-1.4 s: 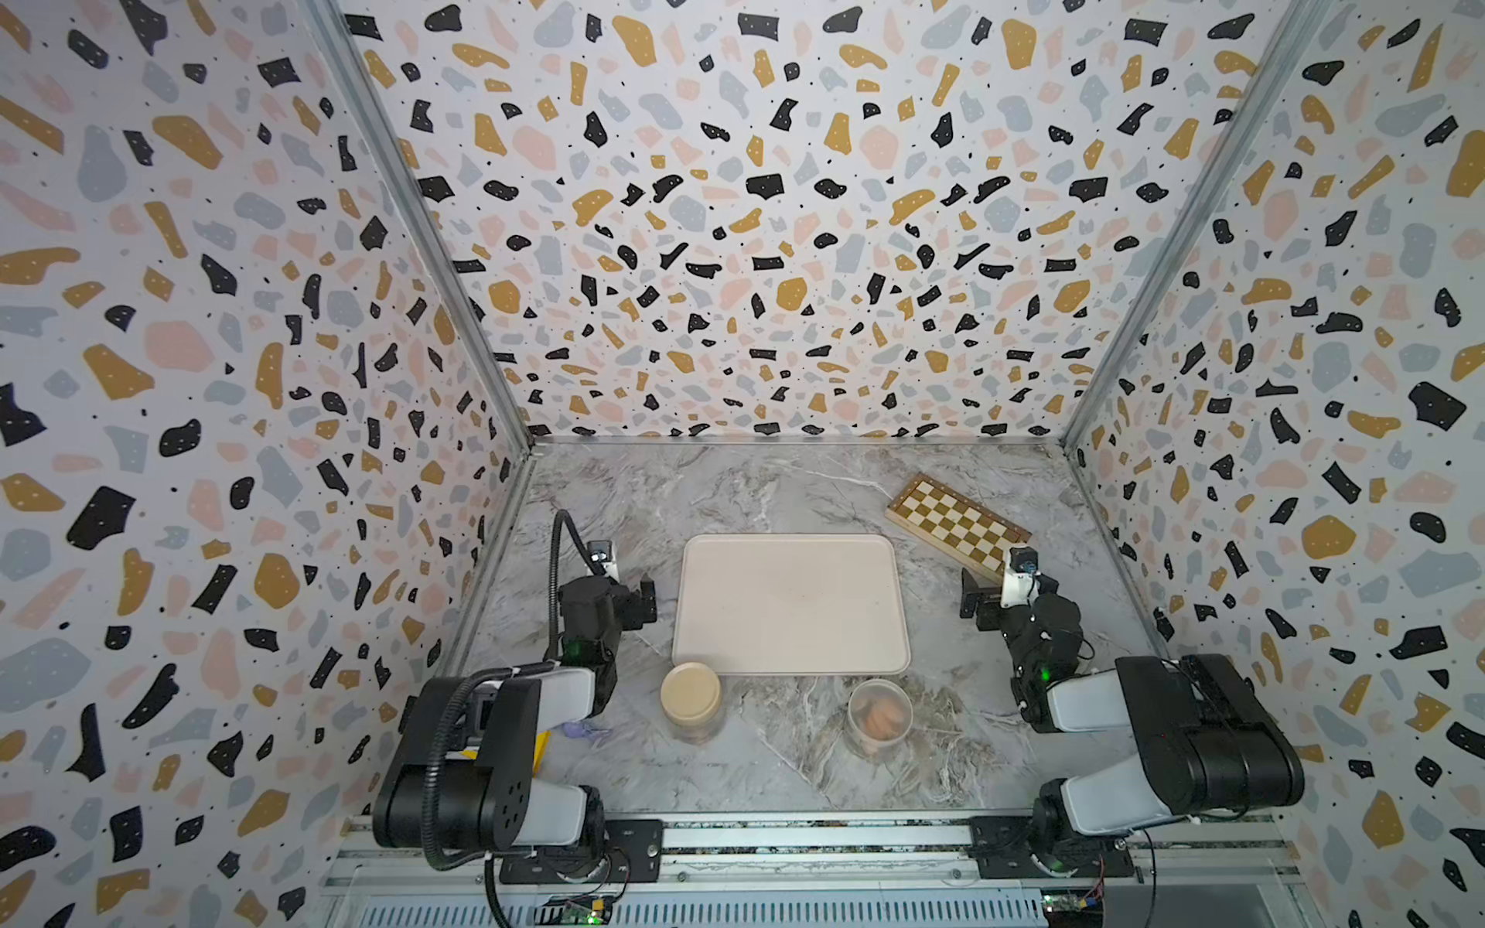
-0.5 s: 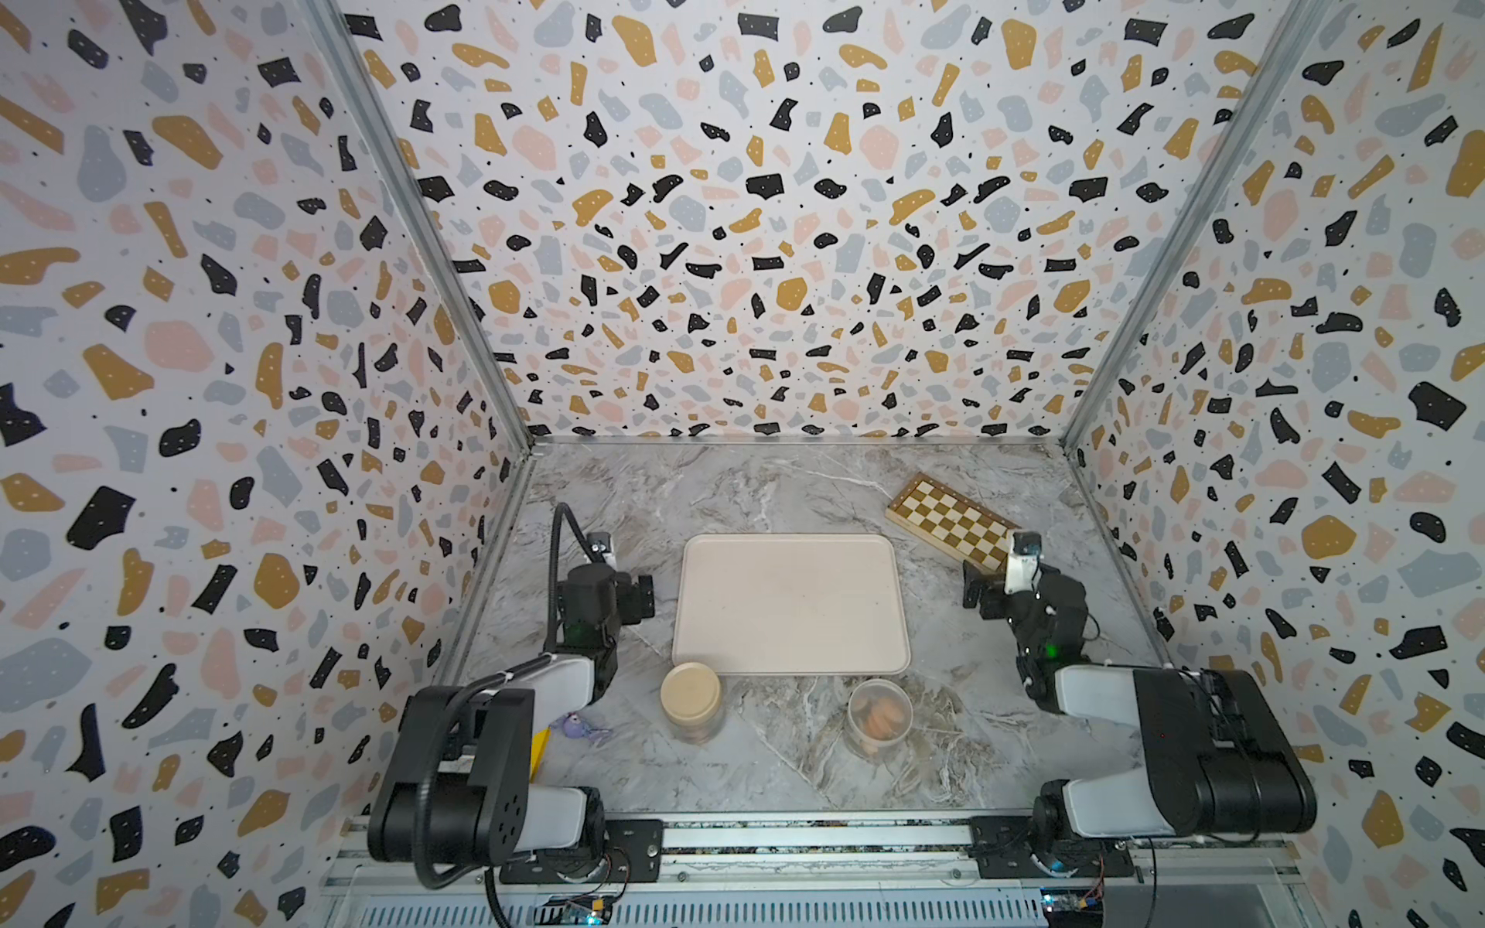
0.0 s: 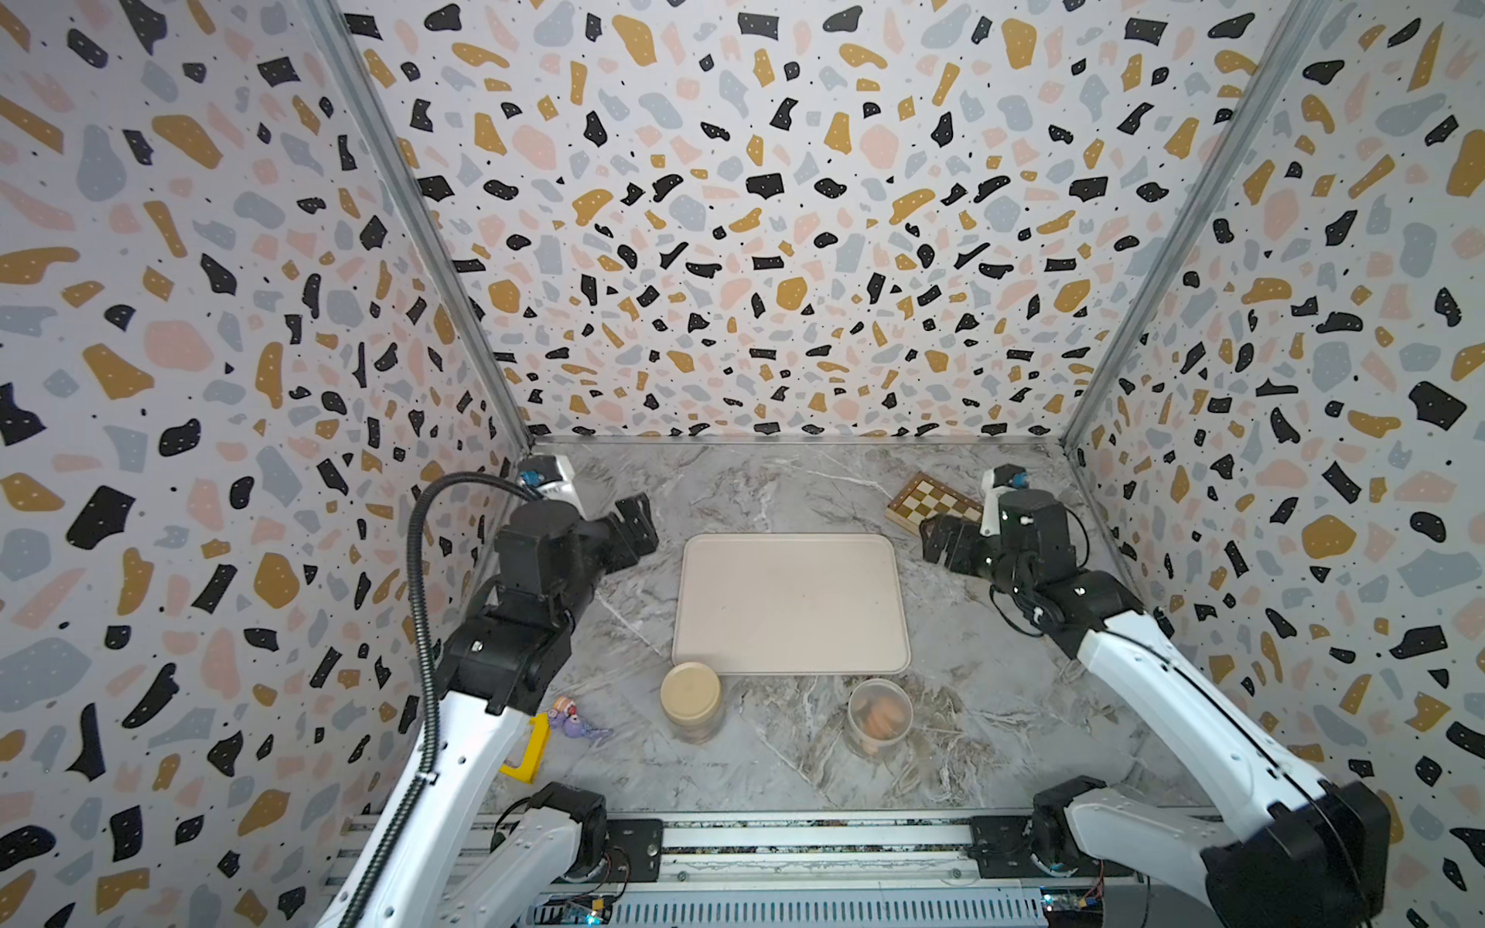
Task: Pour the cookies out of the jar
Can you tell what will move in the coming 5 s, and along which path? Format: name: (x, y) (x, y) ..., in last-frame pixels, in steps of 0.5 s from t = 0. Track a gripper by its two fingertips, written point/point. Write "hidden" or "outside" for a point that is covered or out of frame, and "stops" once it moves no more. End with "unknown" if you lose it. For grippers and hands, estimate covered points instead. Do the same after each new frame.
clear cookie jar: (877, 717) hidden hidden hidden hidden hidden hidden hidden (875, 606) (858, 569) (845, 548)
clear jar lid: (879, 710) hidden hidden hidden hidden hidden hidden hidden (907, 596) (893, 560) (881, 537)
robot's left gripper: (580, 520)/(642, 498) (606, 634)/(666, 620) (630, 660)/(686, 644) (638, 658)/(692, 641) (640, 661)/(693, 642) (639, 664)/(693, 644) (634, 665)/(690, 645) (653, 644)/(704, 622) (706, 598)/(723, 562) (745, 587)/(756, 562) (748, 619)/(782, 640)
robot's right gripper: (931, 522)/(986, 537) (879, 644)/(938, 643) (857, 697)/(920, 683) (849, 713)/(911, 696) (854, 725)/(915, 708) (861, 726)/(917, 711) (863, 724)/(918, 711) (860, 682)/(914, 674) (855, 605)/(903, 605) (825, 569)/(860, 567) (837, 549)/(865, 549)

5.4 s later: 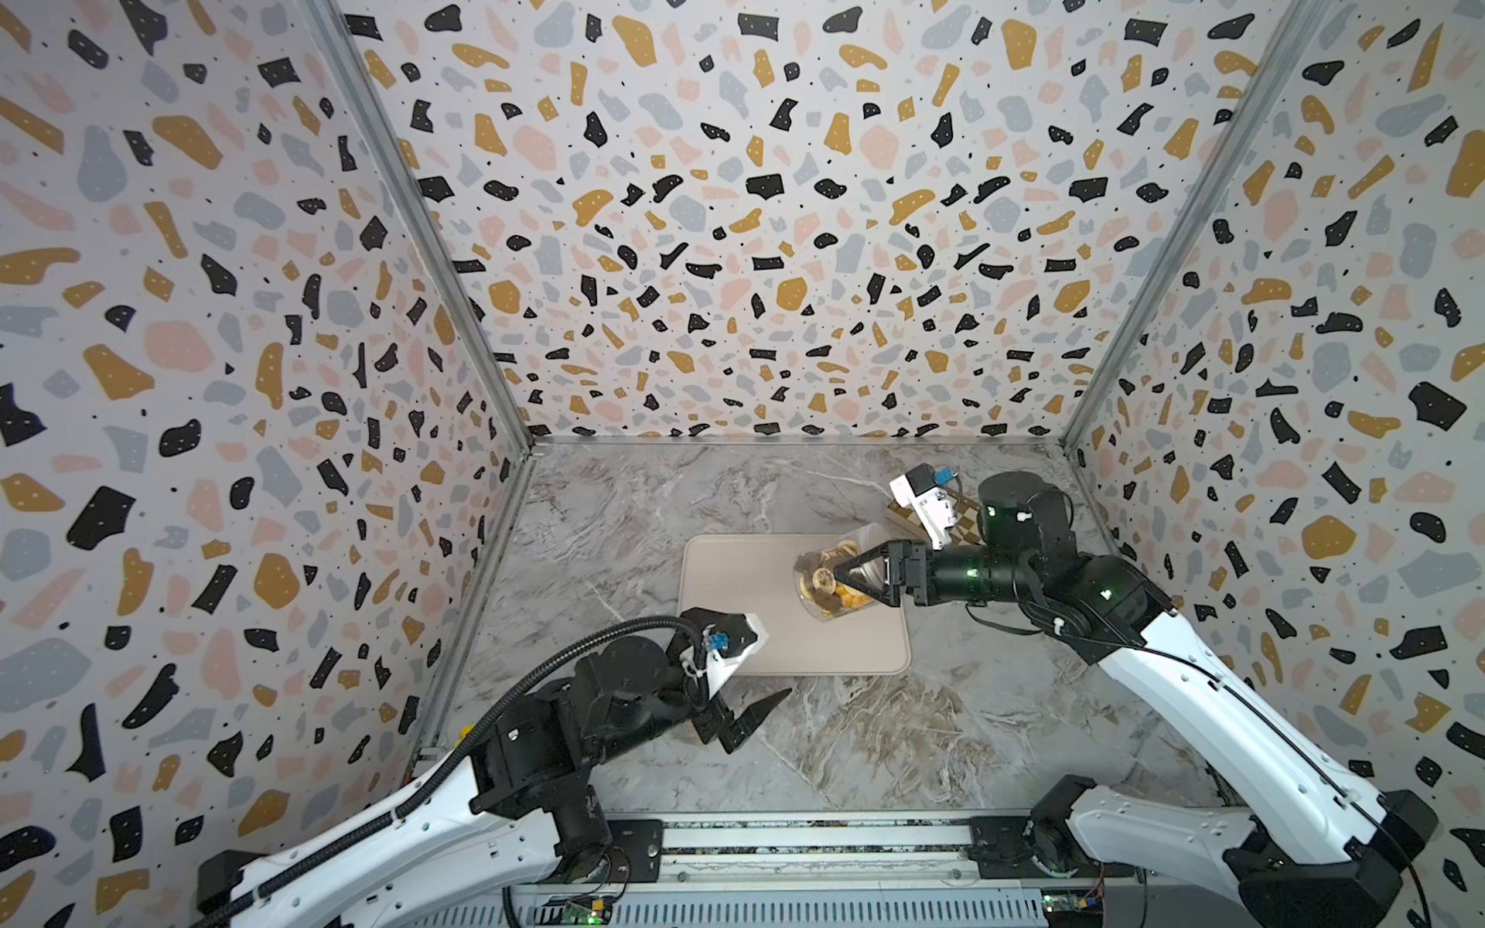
clear cookie jar: (845, 575) (831, 615) (826, 626) (816, 625) (808, 622) (805, 621) (802, 630) (796, 645) (796, 643) (794, 636) (792, 626)
clear jar lid: (879, 561) (863, 601) (858, 610) (850, 609) (843, 606) (840, 606) (839, 619) (835, 643) (834, 639) (831, 628) (829, 611)
robot's left gripper: (746, 620)/(789, 689) (782, 601)/(819, 679) (796, 598)/(835, 675) (797, 592)/(832, 666) (800, 593)/(832, 664) (816, 598)/(842, 664) (819, 599)/(842, 657) (804, 615)/(826, 678) (790, 614)/(817, 681) (795, 597)/(825, 662) (797, 590)/(828, 654)
robot's right gripper: (836, 573)/(865, 572) (826, 614)/(850, 610) (819, 625)/(837, 623) (818, 620)/(828, 619) (818, 617)/(825, 618) (812, 624)/(817, 626) (813, 623)/(817, 625) (824, 603)/(831, 606) (823, 599)/(835, 617) (820, 608)/(829, 631) (818, 611)/(824, 631)

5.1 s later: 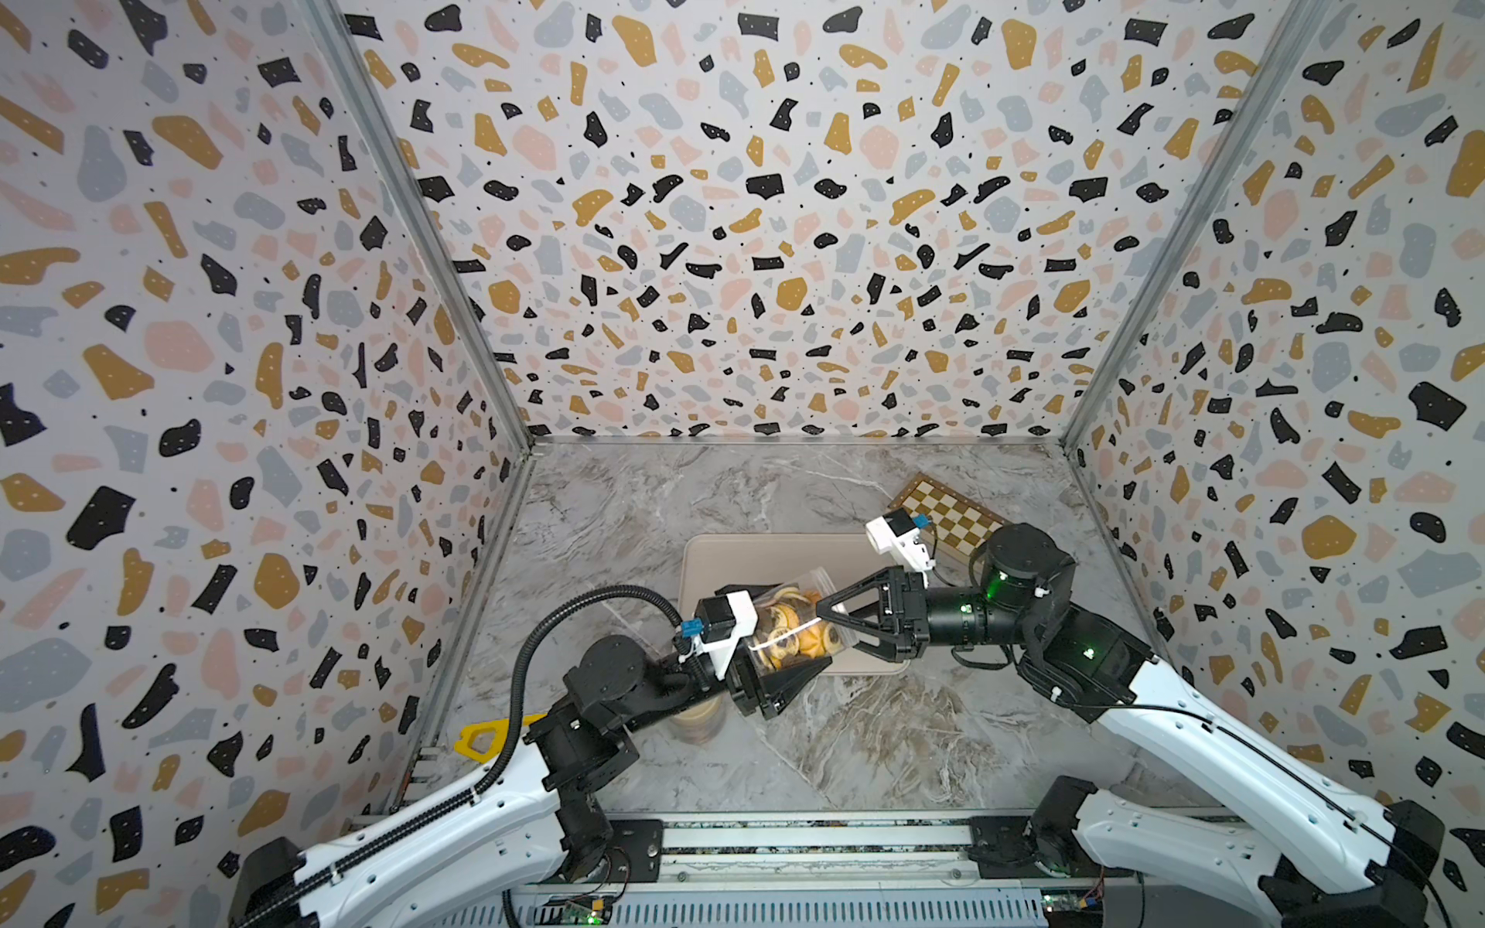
clear cookie jar: (791, 624) (790, 624) (788, 619) (781, 613) (768, 615) (775, 615) (783, 615) (788, 615) (793, 615) (790, 598) (770, 572)
clear jar lid: (828, 608) (827, 608) (826, 603) (820, 595) (805, 592) (807, 594) (809, 596) (815, 596) (822, 596) (820, 576) (795, 541)
robot's left gripper: (798, 590)/(828, 655) (798, 594)/(828, 658) (797, 589)/(828, 646) (803, 588)/(819, 629) (784, 594)/(798, 627) (749, 597)/(794, 642) (772, 587)/(815, 640) (782, 581)/(825, 635) (786, 580)/(828, 634) (787, 572)/(827, 618) (791, 559)/(807, 584)
robot's right gripper: (818, 608)/(824, 629) (816, 599)/(824, 618) (814, 595)/(824, 614) (816, 592)/(822, 593) (844, 573)/(854, 562) (827, 557)/(855, 582) (822, 585)/(845, 620) (815, 574)/(830, 612) (810, 570)/(823, 606) (808, 562)/(822, 588) (812, 546)/(826, 558)

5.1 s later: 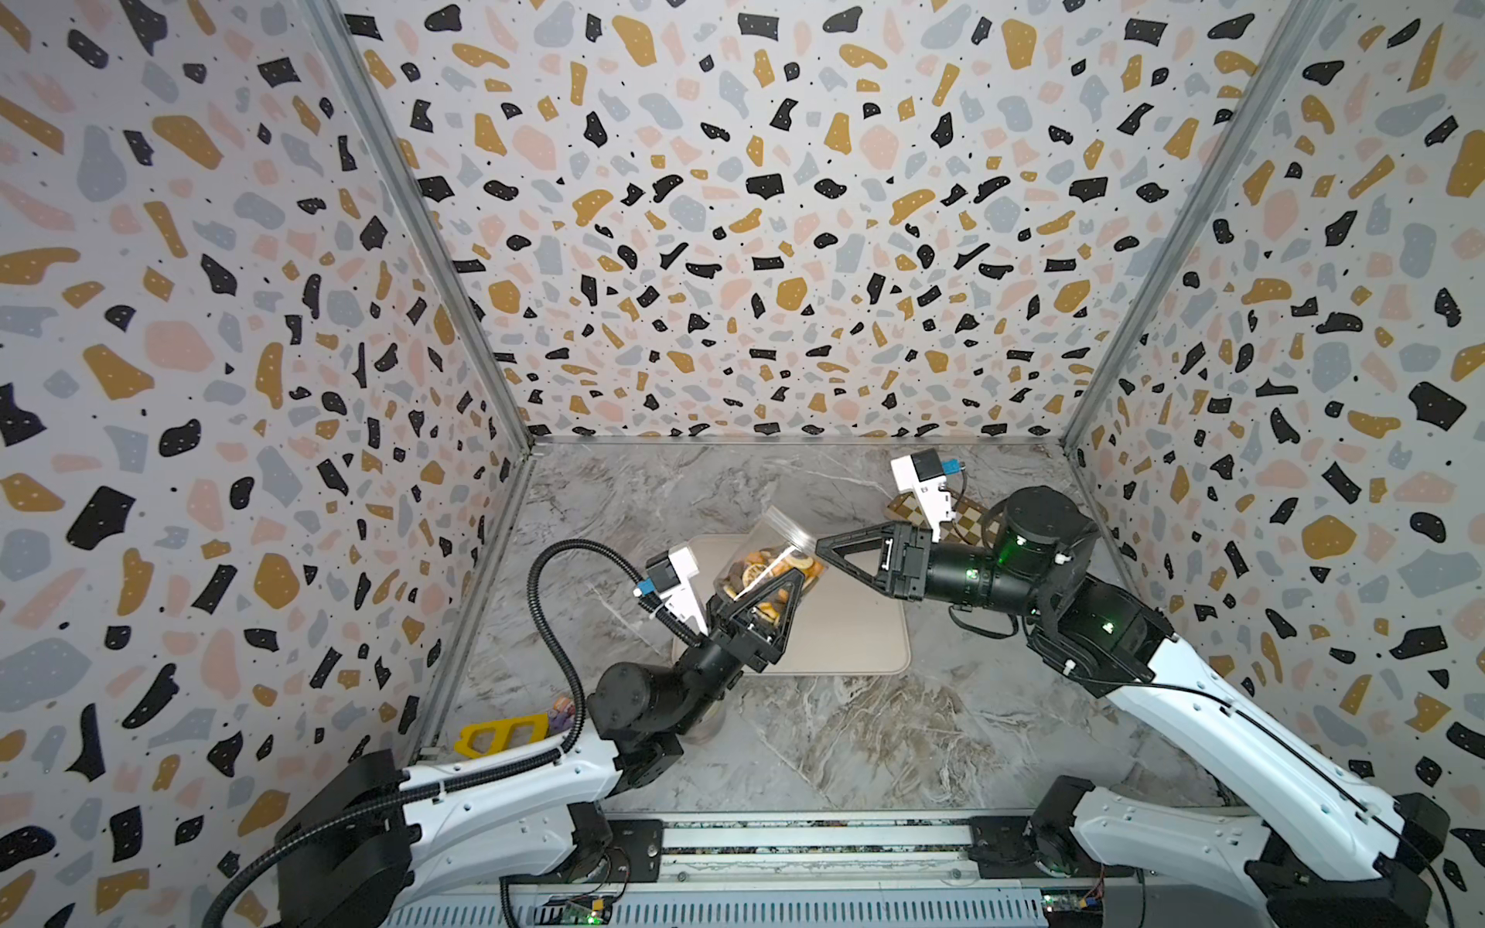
clear cookie jar: (766, 566) (764, 574) (801, 595) (802, 602) (794, 595) (775, 583) (744, 554) (785, 563) (809, 588) (804, 586) (791, 573)
clear jar lid: (789, 534) (793, 543) (831, 577) (830, 583) (822, 573) (805, 557) (768, 520) (815, 541) (835, 575) (833, 570) (821, 550)
robot's left gripper: (786, 554)/(799, 574) (772, 553)/(797, 587) (799, 570)/(838, 619) (802, 572)/(841, 623) (797, 563)/(835, 612) (794, 563)/(814, 600) (761, 540)/(773, 562) (779, 544)/(822, 583) (800, 562)/(841, 615) (800, 559)/(841, 614) (793, 549)/(833, 591)
robot's right gripper: (818, 546)/(830, 555) (860, 503)/(877, 519) (830, 544)/(856, 576) (809, 564)/(837, 599) (805, 551)/(827, 577) (791, 548)/(811, 555) (785, 542)/(812, 536) (841, 517)/(876, 539) (824, 538)/(853, 579) (813, 544)/(835, 585) (803, 532)/(825, 561)

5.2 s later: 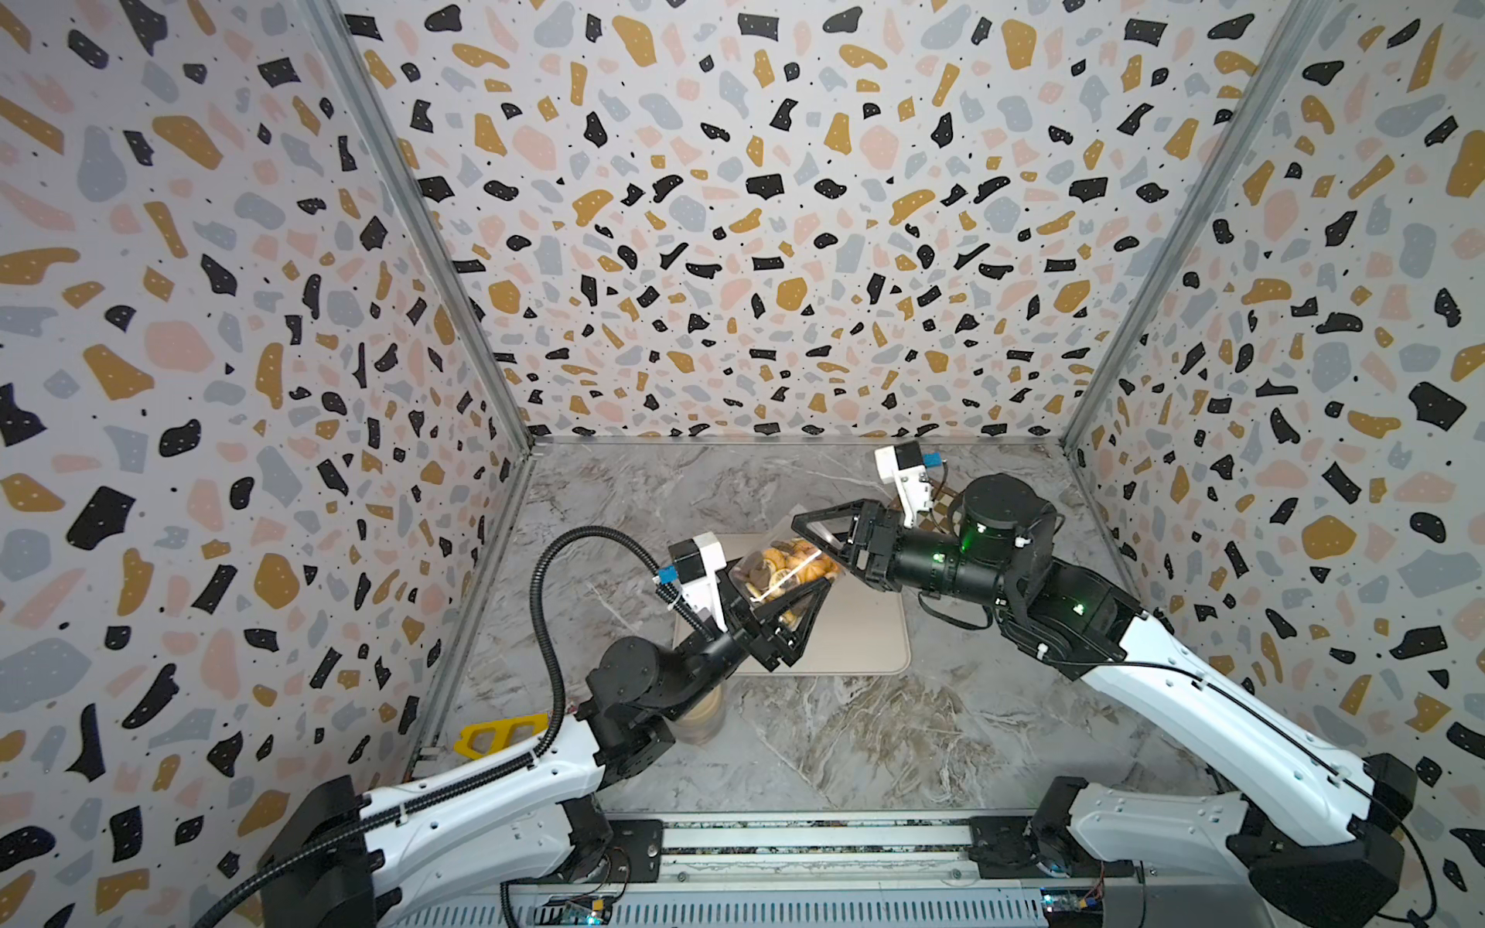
clear cookie jar: (787, 568) (765, 563) (736, 541) (786, 558) (805, 570) (805, 578) (805, 577) (801, 571) (785, 556) (760, 545) (738, 553)
clear jar lid: (817, 543) (791, 534) (756, 508) (807, 535) (830, 549) (835, 554) (835, 554) (831, 547) (823, 526) (855, 497) (937, 513)
robot's left gripper: (791, 546)/(822, 577) (803, 550)/(798, 562) (760, 539)/(745, 538) (775, 531)/(817, 568) (798, 560)/(839, 607) (796, 557)/(838, 606) (797, 553)/(839, 603) (795, 549)/(837, 595) (796, 542)/(815, 563) (777, 532)/(781, 540) (742, 537)/(752, 549)
robot's right gripper: (793, 525)/(815, 544) (789, 527)/(809, 525) (814, 520)/(836, 513) (846, 494)/(876, 527) (833, 503)/(863, 550) (812, 530)/(842, 575) (816, 530)/(837, 574) (815, 524)/(834, 566) (801, 505)/(823, 529) (819, 480)/(835, 490) (935, 472)/(971, 495)

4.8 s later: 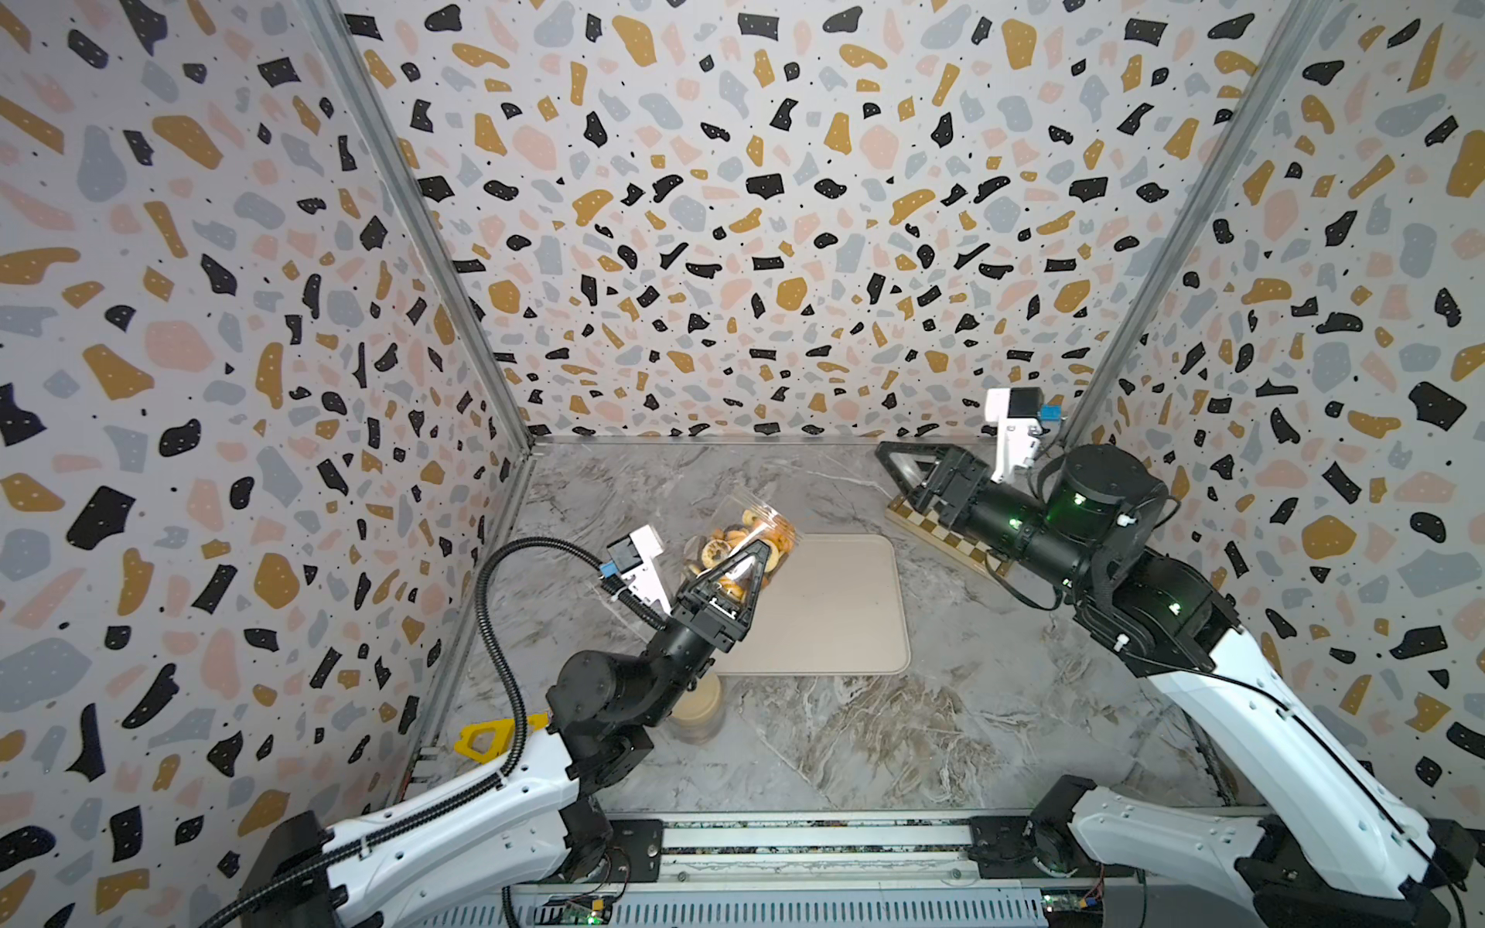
clear cookie jar: (742, 550) (729, 559) (729, 559) (734, 559) (737, 556) (740, 554) (743, 557) (745, 569) (748, 574) stops
clear jar lid: (905, 473) (1002, 592) (1004, 678) stops
robot's left gripper: (757, 536)/(763, 545) (739, 542)/(753, 555) (740, 543)/(753, 556) (743, 544)/(758, 557) (747, 542)/(760, 555) (751, 538)/(763, 553) (760, 537)/(771, 556) (772, 542)/(788, 573) (782, 546)/(799, 580) stops
robot's right gripper: (880, 447)/(909, 466) (982, 574)/(1027, 604) (995, 622)/(1040, 652) (992, 622)/(1046, 653) (997, 556)/(1053, 586) (891, 560)/(915, 538) (799, 521)/(830, 517) (767, 520)/(808, 536) (753, 539)/(794, 552) stops

